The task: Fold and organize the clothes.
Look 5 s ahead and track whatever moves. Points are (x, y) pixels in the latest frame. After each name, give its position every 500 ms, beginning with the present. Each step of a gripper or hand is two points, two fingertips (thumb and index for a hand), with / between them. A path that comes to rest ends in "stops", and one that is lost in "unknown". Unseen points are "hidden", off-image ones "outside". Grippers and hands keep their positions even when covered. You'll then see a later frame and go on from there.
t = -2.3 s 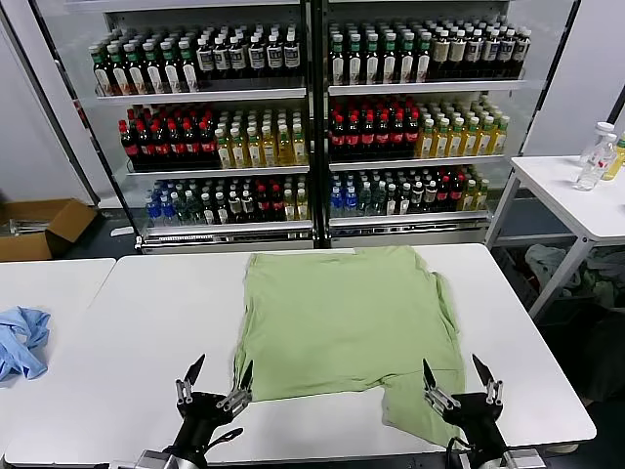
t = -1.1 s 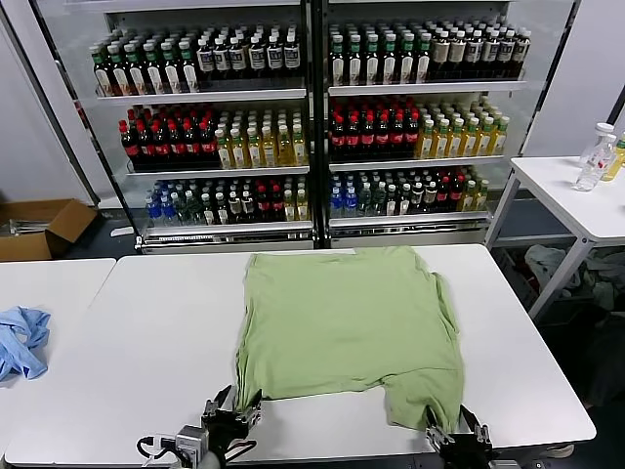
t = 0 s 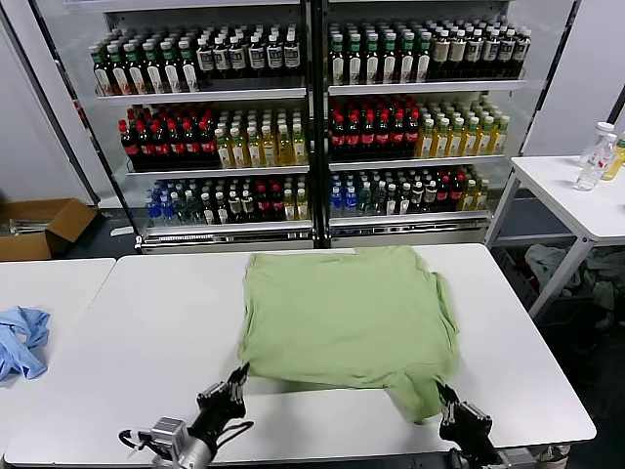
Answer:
light green polo shirt: (350, 321) (350, 312) (347, 297) (346, 297) (346, 297) (346, 298) (347, 298) (340, 323) (332, 349) (331, 358) (331, 362)
grey handheld controller: hidden hidden hidden (623, 256) (623, 264) (622, 272) (622, 280) hidden hidden hidden (611, 255)
robot's left gripper: (244, 355)/(246, 355) (248, 330)/(250, 330) (253, 310)/(255, 310) (245, 307)/(259, 307) (232, 323)/(266, 323) (244, 329)/(265, 329) (248, 332)/(251, 332) (236, 350)/(238, 350) (202, 393)/(205, 393) (178, 388)/(207, 388) (191, 345)/(230, 345)
robot's right gripper: (440, 370)/(438, 370) (442, 327)/(439, 327) (441, 299)/(439, 299) (436, 300)/(419, 303) (458, 314)/(423, 320) (447, 331)/(427, 333) (438, 338)/(435, 339) (435, 360)/(432, 360) (444, 391)/(434, 393) (460, 357)/(424, 364) (433, 300)/(397, 303)

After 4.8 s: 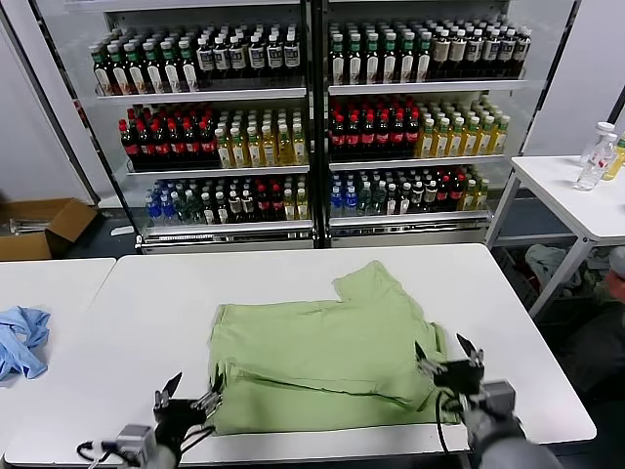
light green polo shirt: (331, 362) (331, 362) (331, 362) (331, 362) (331, 361) (330, 360) (330, 362) (330, 378) stops
grey handheld controller: (621, 261) (598, 249) (586, 255) (589, 258) (598, 255) (611, 255) (619, 276) (618, 291) hidden hidden hidden
human hand: outside (618, 238)/(574, 262) (605, 243)/(562, 273) (606, 247)/(568, 280) (616, 245)/(579, 276) (623, 249)/(589, 273) outside outside outside outside outside
robot's left gripper: (185, 366)/(224, 367) (200, 321)/(236, 321) (204, 310)/(237, 308) (217, 311)/(231, 310) (228, 311)/(230, 311) (226, 305)/(228, 304) (224, 319)/(225, 319) (219, 347)/(221, 346) (206, 358)/(225, 357) (200, 372)/(239, 370) (213, 377)/(235, 375)
robot's right gripper: (447, 322)/(408, 327) (422, 281)/(388, 283) (404, 280)/(374, 281) (385, 284)/(372, 284) (379, 279)/(377, 279) (391, 264)/(389, 264) (406, 287)/(403, 287) (419, 327)/(415, 328) (434, 347)/(410, 348) (443, 353)/(405, 355) (445, 350)/(407, 351)

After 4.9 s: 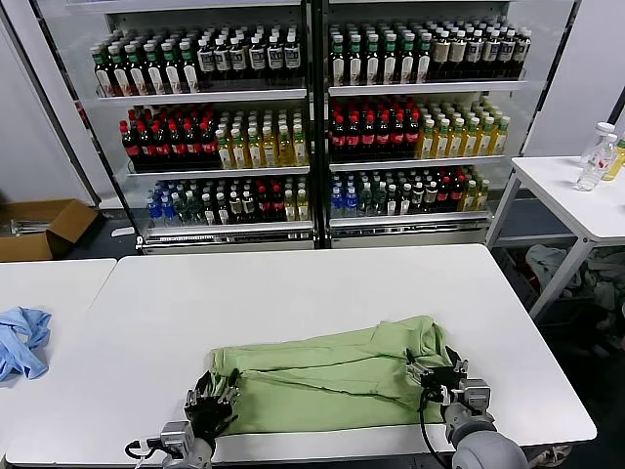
light green polo shirt: (328, 381) (323, 381) (259, 372) (260, 369) (272, 368) (279, 369) (279, 369) (279, 369) (264, 368) (248, 367) (228, 363)
grey handheld controller: hidden (620, 306) (607, 260) hidden hidden hidden (616, 290) (619, 298) (607, 290) (595, 281) (585, 275)
human hand: outside outside (623, 259)/(572, 279) outside outside outside (623, 293)/(596, 305) outside outside outside (604, 286)/(561, 299)
robot's left gripper: (212, 378)/(238, 376) (210, 374)/(214, 373) (140, 339)/(143, 339) (171, 315)/(173, 314) (273, 321)/(275, 320) (310, 335)/(325, 331) (226, 334)/(261, 330) (212, 353)/(245, 350) (230, 354)/(242, 352) (234, 351)/(236, 350) (160, 322)/(161, 321)
robot's right gripper: (445, 351)/(407, 352) (447, 347)/(409, 348) (445, 340)/(407, 341) (444, 332)/(406, 334) (442, 327)/(403, 329) (441, 324)/(403, 327) (439, 323)/(401, 326) (441, 323)/(403, 325) (441, 323)/(402, 325) (442, 320)/(403, 322) (438, 316)/(399, 318)

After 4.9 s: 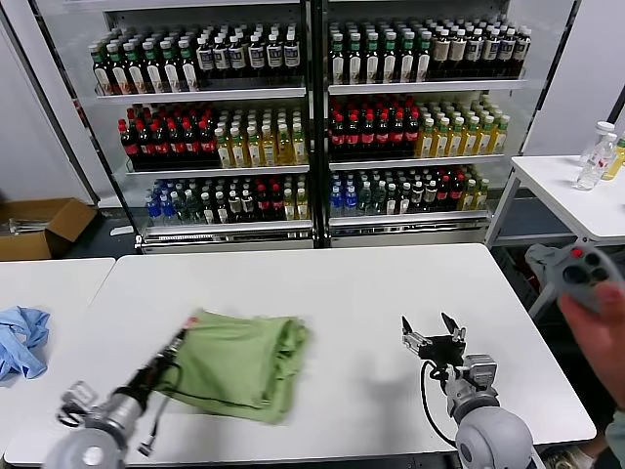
light green polo shirt: (235, 365) (197, 352) (253, 342) (300, 343) (326, 352) (338, 356) (337, 351) (342, 343) stops
robot's left gripper: (182, 329)/(184, 328) (148, 300)/(150, 299) (288, 301)/(290, 300) (362, 307)/(364, 305) (341, 307)/(362, 302) (270, 324)/(302, 316) (251, 338)/(284, 330) (240, 341)/(276, 335) (225, 338)/(264, 334) (212, 339)/(256, 338) (209, 340)/(254, 340)
robot's right gripper: (440, 317)/(401, 319) (437, 315)/(398, 318) (445, 310)/(405, 313) (453, 304)/(413, 308) (442, 307)/(403, 311) (407, 334)/(374, 336) (390, 332)/(377, 333) (396, 324)/(385, 326) (423, 311)/(388, 318) (443, 325)/(400, 332) (453, 324)/(407, 330)

